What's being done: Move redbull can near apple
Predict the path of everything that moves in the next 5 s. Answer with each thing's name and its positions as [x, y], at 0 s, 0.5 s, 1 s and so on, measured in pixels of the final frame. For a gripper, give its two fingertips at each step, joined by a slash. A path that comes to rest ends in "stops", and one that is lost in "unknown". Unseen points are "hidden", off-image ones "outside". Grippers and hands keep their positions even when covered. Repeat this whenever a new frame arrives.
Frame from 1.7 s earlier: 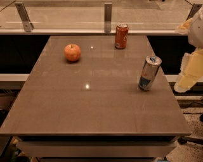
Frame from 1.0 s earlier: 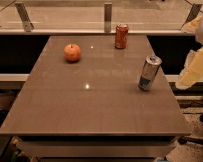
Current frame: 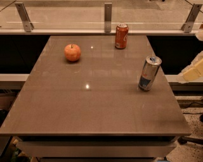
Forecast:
silver and blue Red Bull can: [149, 73] [149, 73] [149, 73] [149, 73] [149, 73] [149, 73] [149, 73] [149, 73] [149, 73] [148, 73] [146, 72]
robot gripper with yellow fingers: [179, 79]/[197, 35] [172, 80]/[191, 43] [165, 81]/[187, 49] [159, 82]/[181, 52] [152, 81]/[175, 51] [147, 76]/[165, 53] [142, 72]/[154, 54] [139, 68]/[147, 55] [139, 67]/[145, 57] [139, 66]/[143, 58] [136, 65]/[141, 56]

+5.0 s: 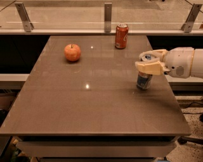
silver and blue Red Bull can: [146, 72] [144, 69] [142, 67] [139, 64] [132, 58] [123, 54] [115, 50] [108, 48] [101, 49] [95, 50] [91, 51]
robot gripper with yellow fingers: [136, 65]/[141, 56] [134, 62]/[138, 54] [132, 60]/[137, 51] [128, 56]/[133, 48] [120, 50]/[125, 42] [111, 45]/[116, 38] [104, 41]/[109, 35] [97, 39]/[102, 34] [89, 40]/[95, 34] [83, 42]/[88, 36] [79, 42]/[84, 37]

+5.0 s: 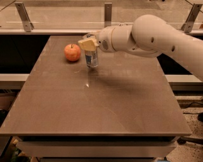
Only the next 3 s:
silver and blue Red Bull can: [91, 51] [86, 51] [85, 53] [85, 53] stops
robot gripper with yellow fingers: [79, 42]/[84, 37] [74, 43]/[79, 38] [73, 45]/[78, 39] [74, 46]/[79, 40] [72, 48]/[83, 38] [69, 52]/[89, 35] [65, 56]/[95, 32]

